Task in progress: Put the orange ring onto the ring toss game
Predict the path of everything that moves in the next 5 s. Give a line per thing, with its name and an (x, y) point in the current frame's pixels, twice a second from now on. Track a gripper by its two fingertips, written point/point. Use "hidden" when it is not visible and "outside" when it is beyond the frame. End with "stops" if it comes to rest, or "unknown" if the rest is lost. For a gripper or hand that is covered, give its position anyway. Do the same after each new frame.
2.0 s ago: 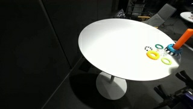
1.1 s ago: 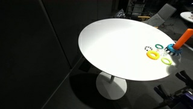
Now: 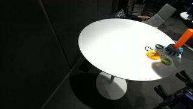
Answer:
gripper: outside/(186, 26) outside/(186, 26) (189, 34)/(175, 34) (177, 43)/(164, 44) (167, 48)/(155, 50) (162, 51)/(151, 53) (160, 54)/(149, 56) (158, 55)/(148, 57) (157, 54)/(147, 56) (156, 54)/(145, 56) (153, 55)/(145, 57)

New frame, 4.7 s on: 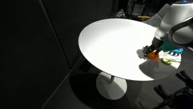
orange ring: (153, 55) (153, 53) (153, 50) (156, 44) (163, 36) (173, 29) (182, 24) (188, 24) (191, 26) (192, 28) (192, 29)
gripper: (155, 54)/(145, 57) (152, 55)/(146, 57) (150, 51)/(148, 52) (153, 45)/(151, 45) (160, 37)/(158, 37) (170, 28)/(168, 28) (180, 24)/(178, 24) (186, 24)/(184, 24) (191, 26)/(189, 26) (192, 27)/(191, 28) (191, 29)/(189, 29)

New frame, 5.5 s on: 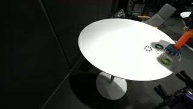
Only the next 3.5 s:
orange ring: (191, 30) (179, 45) stops
gripper: (190, 30)/(187, 30) outside/(183, 31) outside/(180, 33) outside/(181, 35) outside/(185, 36) outside outside outside

